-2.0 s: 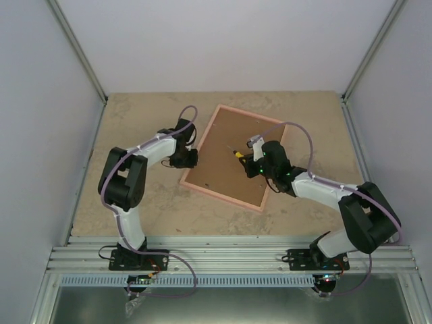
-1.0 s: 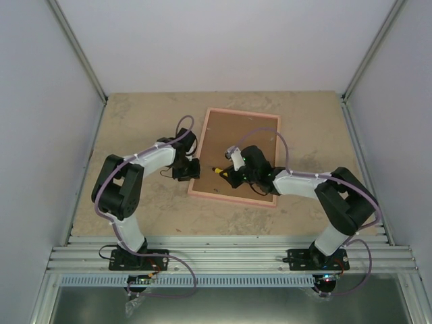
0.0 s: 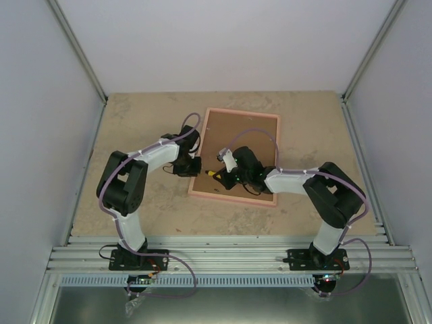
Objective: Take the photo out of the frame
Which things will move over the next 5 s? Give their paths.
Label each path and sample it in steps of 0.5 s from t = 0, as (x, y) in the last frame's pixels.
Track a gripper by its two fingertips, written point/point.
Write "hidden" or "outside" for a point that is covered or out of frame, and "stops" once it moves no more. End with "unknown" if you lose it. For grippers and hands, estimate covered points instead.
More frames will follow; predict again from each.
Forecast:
pink picture frame: (236, 155) (236, 155) (236, 155) (236, 155) (233, 162) (232, 171) (232, 172) (232, 173) (233, 175) (235, 180) (235, 181)
brown backing board: (236, 155) (236, 155) (236, 155) (236, 155) (233, 162) (232, 171) (232, 172) (232, 173) (233, 175) (235, 180) (235, 181)
yellow screwdriver: (212, 174) (212, 173) (213, 170) (218, 167) (222, 164) (225, 162) (225, 162) (225, 161) (218, 160) (213, 162) (213, 161)
robot's left gripper: (192, 176)/(196, 175) (192, 176)/(196, 175) (193, 176)/(196, 175) (193, 176)/(196, 176) (190, 187)/(193, 187) (186, 198)/(195, 198) (183, 169)/(197, 167) (189, 160)/(197, 159) (192, 161)/(195, 161) (195, 165)/(198, 165) (196, 166)/(199, 166)
robot's right gripper: (214, 177)/(217, 174) (214, 175)/(218, 173) (215, 173)/(218, 171) (219, 171)/(223, 169) (224, 166)/(227, 164) (226, 165)/(230, 163) (228, 163)/(232, 161) (227, 163)/(231, 161) (220, 162)/(223, 160) (215, 165)/(218, 163) (215, 164)/(218, 162)

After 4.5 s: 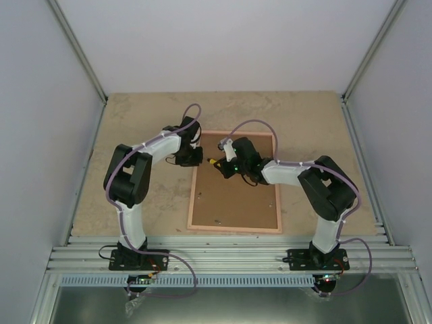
pink picture frame: (235, 180) (235, 181) (236, 181) (236, 181) (237, 181) (236, 182) (230, 177) (223, 169) stops
brown backing board: (235, 180) (235, 181) (236, 181) (236, 181) (237, 181) (236, 182) (230, 177) (223, 169) stops
yellow screwdriver: (213, 162) (213, 161) (213, 161) (213, 159) (220, 155) (234, 151) (263, 143) (290, 152) (293, 158) stops
robot's left gripper: (195, 165)/(198, 165) (196, 166)/(199, 166) (196, 166)/(199, 165) (196, 166)/(199, 165) (197, 167)/(200, 166) (196, 168)/(199, 167) (187, 167)/(190, 166) (179, 155)/(186, 154) (169, 163)/(184, 159) (168, 173)/(185, 169) (173, 183)/(188, 179)
robot's right gripper: (215, 165)/(218, 163) (215, 163)/(218, 162) (214, 163)/(218, 161) (214, 163)/(218, 161) (221, 157)/(225, 156) (234, 154)/(238, 153) (264, 145)/(268, 145) (291, 154)/(294, 155) (293, 159)/(296, 161) (291, 161)/(298, 165) (275, 167)/(288, 171)

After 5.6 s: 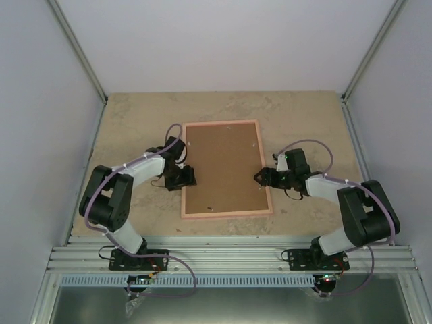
pink picture frame: (223, 168) (226, 149) (226, 149) (226, 149) (225, 150) (224, 150) (224, 150) (225, 150) (225, 149) (226, 145) (225, 138)
brown backing board: (223, 168) (226, 149) (226, 149) (226, 149) (225, 150) (224, 150) (224, 150) (225, 150) (225, 149) (226, 145) (225, 139)
robot's left gripper: (182, 188)/(196, 184) (187, 168)/(201, 164) (180, 179)/(195, 176) (186, 181)/(193, 180) (186, 182)/(189, 181) (182, 181)/(186, 180) (182, 179)/(185, 178) (181, 178)/(185, 178) (180, 176)/(184, 175) (155, 155)/(170, 147) (134, 150)/(152, 134)
robot's right gripper: (255, 177)/(268, 180) (255, 158)/(269, 161) (255, 163)/(273, 164) (247, 170)/(266, 166) (231, 186)/(248, 174) (219, 202)/(231, 180) (221, 200)/(225, 183) (219, 190)/(220, 179) (219, 181)/(219, 177) (221, 173)/(222, 168) (223, 163)/(227, 158)

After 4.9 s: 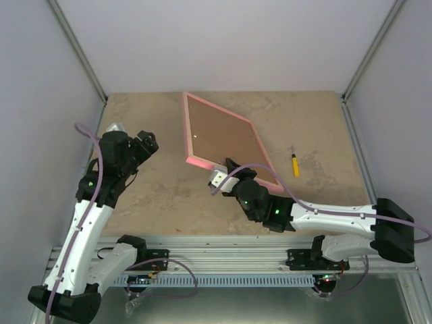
pink picture frame: (225, 139) (219, 132) (220, 129) (226, 138) (231, 148) (229, 155) (225, 161) stops
sunset photo with white border: hidden hidden (218, 128) (224, 137) (229, 147) (228, 155) (225, 161) stops
robot's left gripper: (135, 150)/(153, 135) (135, 152)/(154, 136) (142, 155)/(161, 139) (155, 168)/(172, 151) (162, 174)/(177, 157) (166, 181)/(181, 164) (170, 186)/(184, 170) (171, 188)/(185, 172) (169, 187)/(183, 170) (172, 179)/(187, 165) (177, 181)/(193, 170)
robot's right gripper: (223, 163)/(227, 159) (229, 150)/(234, 145) (244, 143)/(249, 141) (253, 149)/(257, 151) (256, 162)/(258, 165) (255, 172)/(256, 176) (250, 185)/(254, 194) (249, 182)/(257, 199) (262, 182)/(277, 199) (253, 154)/(274, 157) (252, 150)/(266, 148)

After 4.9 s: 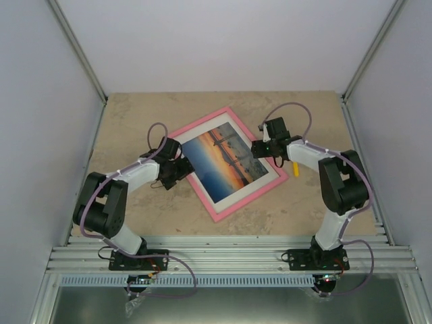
pink picture frame: (225, 162) (225, 162) (233, 161) (241, 161) (243, 163) (244, 160) (243, 160) (242, 161) (241, 159) (240, 157) (238, 155)
sunset photo with white border: (223, 162) (223, 162) (232, 161) (240, 161) stops
robot's left gripper: (176, 182)/(192, 170) (181, 179)/(194, 171) (187, 175)/(196, 171) (199, 173)/(205, 171) (201, 173)/(206, 172) (200, 170)/(205, 169) (199, 168)/(204, 167) (199, 173)/(204, 172) (198, 172)/(203, 171) (197, 169)/(202, 168) (196, 166)/(201, 166)
robot's right gripper: (252, 150)/(267, 148) (256, 149)/(265, 148) (261, 155)/(267, 154) (277, 167)/(283, 168) (280, 170)/(285, 170) (281, 167)/(287, 167) (281, 166)/(287, 166) (279, 170)/(284, 170) (276, 168)/(287, 169) (275, 167)/(288, 169) (274, 158)/(291, 160)

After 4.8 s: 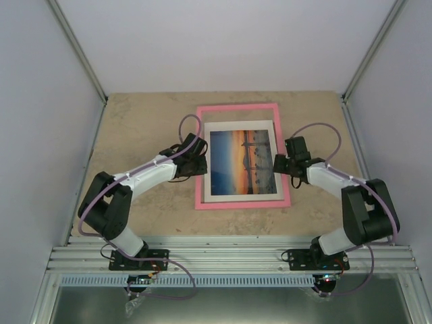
pink picture frame: (240, 155) (233, 154) (226, 153) (209, 150) (190, 147) (171, 149) (165, 146) stops
robot's left gripper: (196, 167)/(202, 167) (188, 165)/(194, 165) (183, 165)/(188, 164) (167, 158)/(173, 157) (145, 155)/(150, 154) (129, 158)/(135, 158) (120, 161)/(132, 161) (108, 144)/(130, 141) (163, 128)/(187, 124) (188, 144)/(211, 144) (187, 152)/(210, 153)
robot's right gripper: (275, 163)/(291, 165) (271, 156)/(285, 157) (264, 158)/(271, 159) (248, 155)/(254, 156) (223, 153)/(228, 154) (211, 165)/(219, 164) (231, 173)/(240, 172) (236, 172)/(247, 171) (240, 173)/(257, 170) (244, 172)/(265, 170) (248, 173)/(270, 170)

